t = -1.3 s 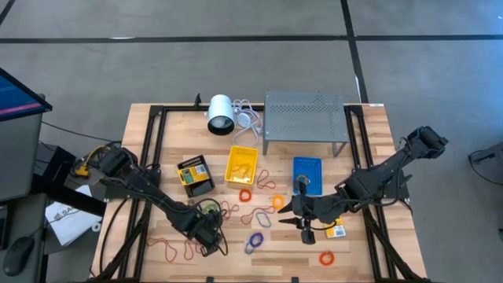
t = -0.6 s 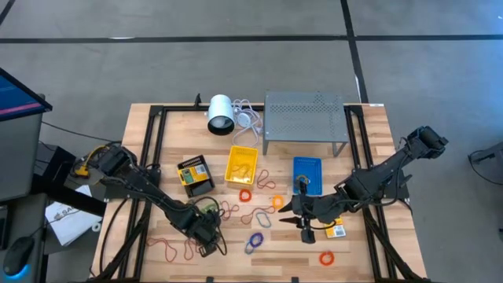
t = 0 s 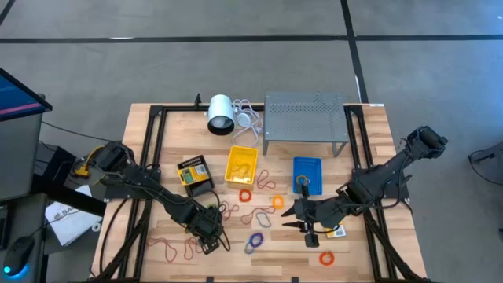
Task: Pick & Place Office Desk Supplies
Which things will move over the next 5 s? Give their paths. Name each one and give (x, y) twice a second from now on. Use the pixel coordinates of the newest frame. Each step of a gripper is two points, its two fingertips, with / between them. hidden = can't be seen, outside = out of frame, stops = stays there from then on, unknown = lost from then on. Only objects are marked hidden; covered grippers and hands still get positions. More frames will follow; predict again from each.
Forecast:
light blue rubber band: hidden hidden hidden hidden hidden (224, 193) (234, 166) (236, 159) (236, 161) (237, 165) (238, 165)
robot's left gripper: (206, 234)/(209, 240) (206, 230)/(211, 237) (206, 229)/(209, 233) (208, 230)/(208, 230) (213, 226)/(213, 226) (225, 189)/(225, 189) (234, 162)/(234, 162) (233, 156)/(233, 156) (234, 164)/(234, 164) stops
robot's right gripper: (283, 225)/(282, 217) (284, 227)/(283, 219) (284, 227)/(283, 219) (284, 227)/(283, 219) (284, 227)/(282, 219) (284, 209)/(284, 202) (311, 170)/(311, 163) (313, 165)/(312, 159) (306, 168)/(305, 163) stops

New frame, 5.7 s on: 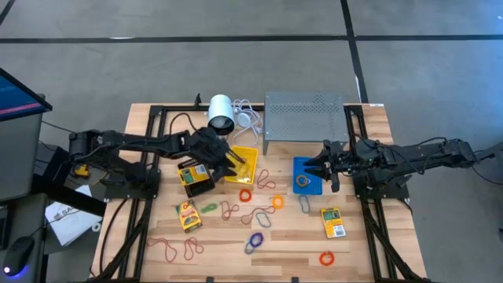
red rubber band: (229, 210) (229, 210) (229, 210) (229, 210) hidden hidden hidden hidden (244, 189) (244, 165) (238, 153)
robot's left gripper: (235, 169)/(236, 176) (228, 190)/(228, 197) (228, 198)/(230, 207) (227, 206)/(229, 214) (227, 208)/(229, 215) (228, 206)/(229, 211) (229, 209)/(229, 209) (234, 202)/(234, 202) (239, 181)/(239, 181) (242, 156)/(242, 156) (234, 150)/(234, 150)
robot's right gripper: (303, 170)/(303, 164) (303, 169)/(303, 164) (303, 175)/(302, 169) (301, 179)/(300, 174) (300, 180)/(300, 174) (300, 180)/(300, 174) (300, 180)/(300, 174) (300, 180)/(299, 174) (300, 178)/(299, 173) (299, 171)/(298, 166) (299, 171)/(298, 166)

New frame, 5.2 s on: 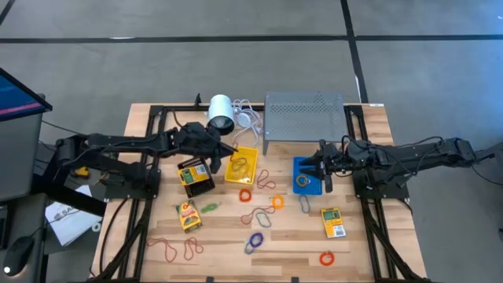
red rubber band: (233, 153) (234, 163) (239, 171) (238, 173) stops
robot's left gripper: (233, 154)/(233, 154) (236, 161)/(236, 161) (238, 164)/(238, 164) (238, 168)/(238, 169) (237, 169)/(238, 172) (241, 176)/(241, 180) (236, 192)/(235, 198) (241, 204)/(238, 211) (242, 197)/(239, 204) stops

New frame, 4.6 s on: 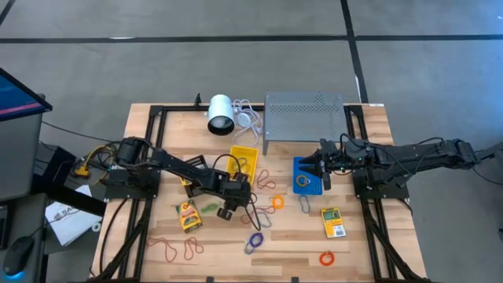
red spiral hair tie: hidden hidden (245, 200) (240, 160) (240, 163) (240, 165) (240, 166) (240, 167) (240, 167) (256, 160) (293, 149)
robot's left gripper: (243, 198)/(240, 205) (241, 202)/(241, 203) (244, 203)/(244, 203) (237, 162)/(236, 163) (236, 167)/(236, 167) (237, 167)/(237, 167) (237, 167)/(237, 167) (237, 168)/(237, 169) (238, 167)/(237, 168) (237, 160)/(232, 172) (229, 161)/(226, 171)
robot's right gripper: (298, 168)/(298, 162) (299, 171)/(299, 166) (298, 170)/(298, 164) (303, 163)/(301, 156) (271, 168)/(270, 159) (264, 166)/(262, 153) (242, 172)/(241, 159) (238, 170)/(237, 163) (238, 167)/(238, 167) (249, 162)/(249, 161) (297, 147)/(297, 147)

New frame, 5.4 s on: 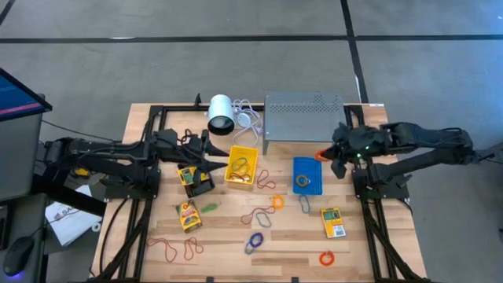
red spiral hair tie: (322, 156) (318, 174) hidden hidden hidden hidden hidden hidden hidden hidden hidden
robot's right gripper: (321, 155)/(321, 155) (313, 175)/(314, 175) (308, 181)/(308, 181) (308, 178)/(308, 177) (306, 182)/(312, 173) (292, 189)/(296, 180) (292, 192)/(293, 187) (282, 201)/(283, 192) (280, 207)/(280, 197) (279, 210)/(279, 201) (277, 213)/(277, 204)

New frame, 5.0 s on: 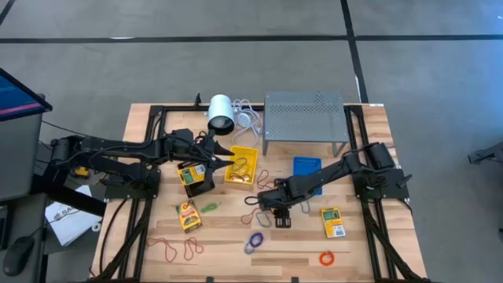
orange spiral hair tie: hidden hidden hidden hidden hidden hidden (309, 170) (308, 173) (305, 178) (301, 184) (302, 185)
robot's right gripper: (277, 213)/(277, 204) (278, 213)/(278, 207) (282, 206)/(282, 205) (280, 195)/(280, 195) (296, 172)/(296, 172) (308, 170)/(308, 170) (307, 173)/(307, 173) (307, 176)/(308, 175) (308, 178)/(310, 174) (305, 186)/(309, 177) (307, 206)/(309, 200)

